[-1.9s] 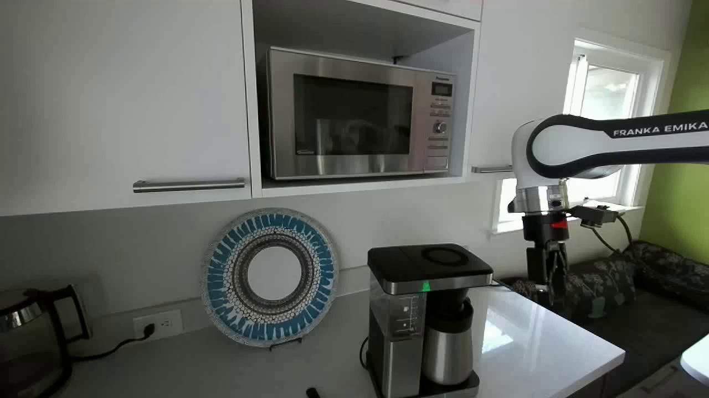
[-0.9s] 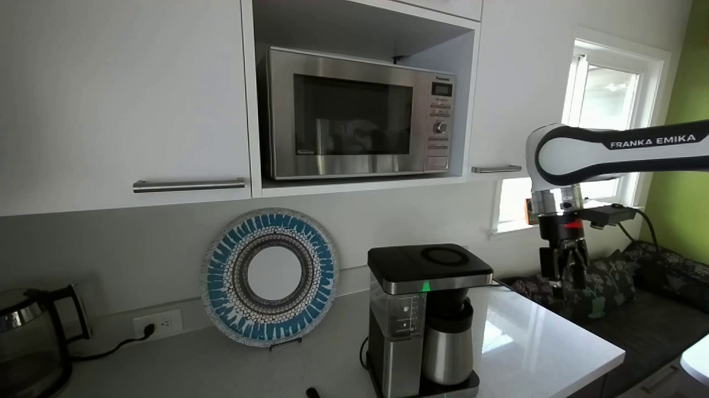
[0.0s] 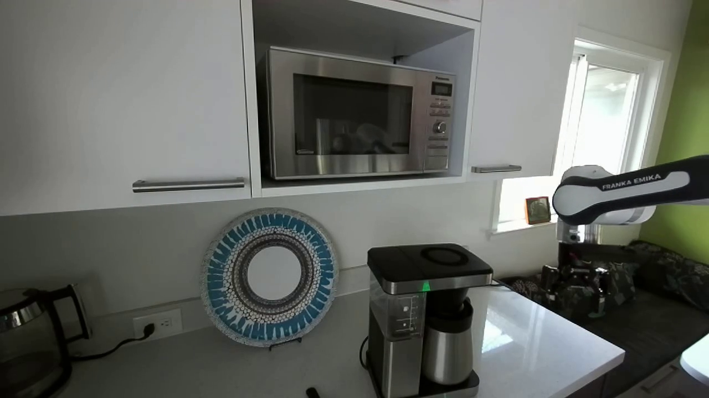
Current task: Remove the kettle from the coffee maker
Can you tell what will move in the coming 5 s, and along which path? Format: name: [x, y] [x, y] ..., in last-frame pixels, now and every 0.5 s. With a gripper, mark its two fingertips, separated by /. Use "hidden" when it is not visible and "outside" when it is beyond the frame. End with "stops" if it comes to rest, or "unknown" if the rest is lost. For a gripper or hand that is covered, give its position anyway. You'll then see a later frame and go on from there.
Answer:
gripper: [593, 311]/[557, 310] [585, 316]/[547, 313] [578, 319]/[539, 312] [547, 325]/[511, 309] [521, 327]/[488, 308] [500, 321]/[469, 302] [483, 318]/[456, 298] [476, 315]/[449, 297] [465, 312]/[447, 299] [471, 313]/[444, 296] [463, 313]/[448, 304]

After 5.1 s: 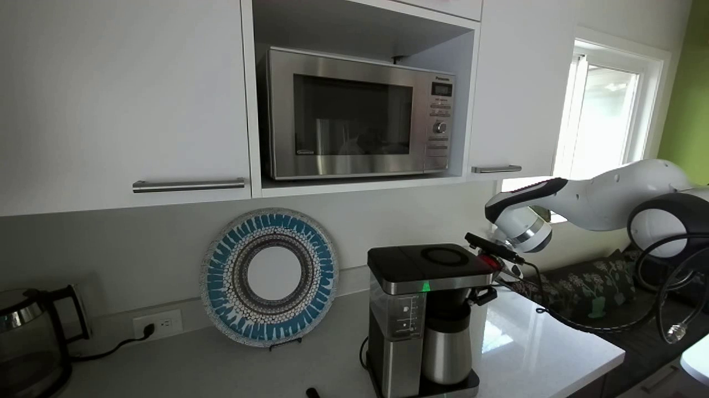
stainless steel kettle with black lid: [448, 342] [448, 342] [448, 342] [448, 342] [448, 342] [448, 341] [451, 340] [456, 337] [461, 334] [464, 332] [467, 331]
gripper: [461, 312]/[451, 305] [464, 312]/[448, 302] [470, 308]/[447, 294] [470, 309]/[448, 296] [468, 312]/[449, 301] [463, 310]/[453, 304] [468, 310]/[458, 304] [478, 309]/[469, 303] [482, 308]/[472, 302] [486, 307]/[477, 301] [489, 306]/[479, 300]

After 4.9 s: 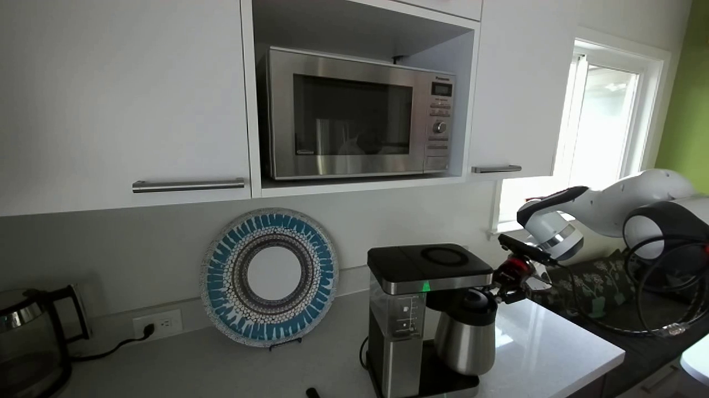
stainless steel kettle with black lid: [466, 332] [467, 329] [472, 326] [479, 325] [486, 321] [490, 321] [494, 325] [498, 328] stops
gripper: [488, 307]/[479, 301] [490, 304]/[480, 298] [495, 301]/[486, 295] [500, 301]/[491, 295] [509, 298]/[500, 292] [514, 298]/[505, 292] [515, 303]/[506, 298] [519, 307]/[510, 301] [524, 307]/[514, 301] [530, 307]/[514, 298] [547, 305]/[517, 290]

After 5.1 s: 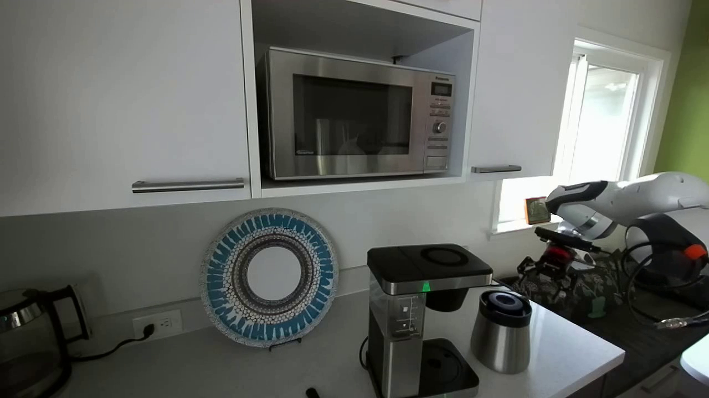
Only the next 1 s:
gripper: [553, 302]/[522, 288] [572, 289]/[537, 278] [579, 276]/[545, 263]

